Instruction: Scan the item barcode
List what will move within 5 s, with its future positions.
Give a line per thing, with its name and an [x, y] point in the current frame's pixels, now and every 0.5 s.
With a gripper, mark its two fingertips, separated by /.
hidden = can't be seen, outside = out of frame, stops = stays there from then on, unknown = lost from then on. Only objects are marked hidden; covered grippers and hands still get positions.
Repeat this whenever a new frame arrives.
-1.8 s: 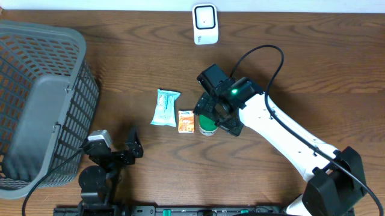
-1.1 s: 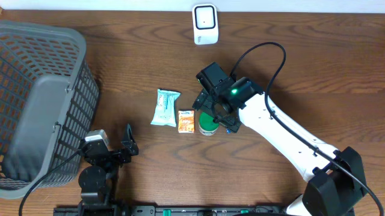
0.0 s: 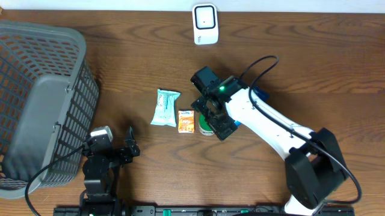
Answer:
white jar with green lid: [209, 123] hidden [209, 123] [209, 123] [211, 121] [216, 122] stops
robot's right gripper: [201, 112]/[219, 134] [201, 120]/[211, 142] [204, 122]/[215, 135] [197, 126]/[224, 129] [202, 120]/[228, 128] [206, 118]/[225, 126] [210, 126]/[231, 124] [207, 115]/[236, 119] [209, 118]/[232, 127] [214, 123]/[231, 132] [214, 123]/[229, 132]

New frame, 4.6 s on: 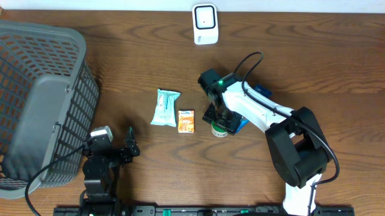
white jar with green lid: [220, 126] [217, 123] [214, 122] [209, 124] hidden hidden hidden [224, 11] hidden [384, 89] [383, 105]
robot's right gripper: [214, 123]/[230, 132] [214, 123]/[229, 132] [200, 116]/[218, 121] [195, 121]/[214, 124] [195, 40]/[214, 40] [192, 15]/[210, 14] [193, 13]/[210, 9] [216, 13]/[233, 11] [320, 37]/[340, 43] outside outside

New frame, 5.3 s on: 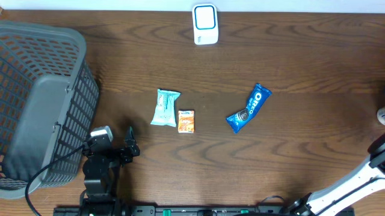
blue Oreo pack: [249, 109] [249, 109] [249, 109] [249, 109] [248, 110] [237, 106] [215, 91] [196, 82] [196, 88] [205, 67] [170, 27]
robot's right gripper: outside [322, 38]/[341, 64] [231, 76]/[255, 91] [235, 93]/[254, 107] [250, 110]/[255, 113] [229, 99]/[229, 99] [204, 90]/[204, 90] [192, 82]/[192, 82] [191, 97]/[191, 97] [206, 76]/[206, 76] [182, 19]/[182, 19]

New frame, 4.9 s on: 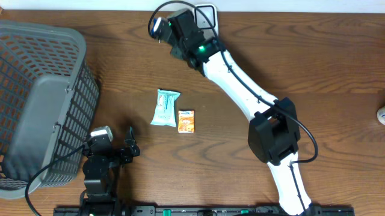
blue Oreo pack: [168, 36] [184, 13] [201, 20] [226, 28] [283, 50] [367, 95] [366, 100] hidden [366, 100] stops
robot's right gripper: [181, 34]/[181, 34] [190, 4]/[190, 4] [193, 18]/[193, 18] [216, 18]/[216, 18] [300, 49]/[300, 49] [384, 97]/[384, 97] [374, 77]/outside [239, 58]/[264, 61] [184, 124]/[189, 116] [166, 124]/[166, 124] [167, 134]/[167, 134]

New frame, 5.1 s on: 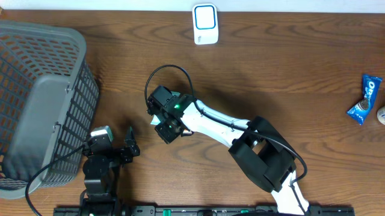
small orange packet: [186, 121] [186, 121] [186, 121] [186, 121] [186, 122] [185, 122] [193, 122] [200, 123] [202, 130] [199, 141] [198, 145]
robot's right gripper: [168, 134]/[168, 134] [174, 137]/[174, 137] [178, 137]/[189, 110] [188, 129]/[192, 102] [184, 135]/[187, 109] [187, 133]/[191, 112] [183, 128]/[190, 111] [194, 126]/[205, 112] [193, 126]/[211, 123] [189, 132]/[212, 135] [194, 126]/[222, 132]

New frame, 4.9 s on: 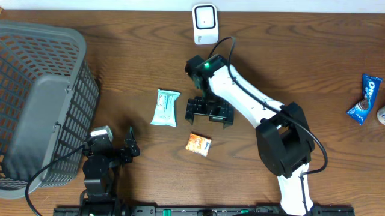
small orange packet: [199, 145] [198, 145] [198, 145] [201, 152] [204, 159] [205, 156] [191, 123] [178, 40] hidden hidden hidden
robot's right gripper: [194, 123]/[223, 128] [187, 135]/[214, 142] [182, 139]/[209, 142] [188, 146]/[203, 148] [196, 160]/[208, 160] [200, 155]/[211, 157] [186, 123]/[193, 124] [177, 29]/[185, 26] [195, 5]/[203, 3] [203, 10]/[211, 8] [222, 13]/[229, 12]

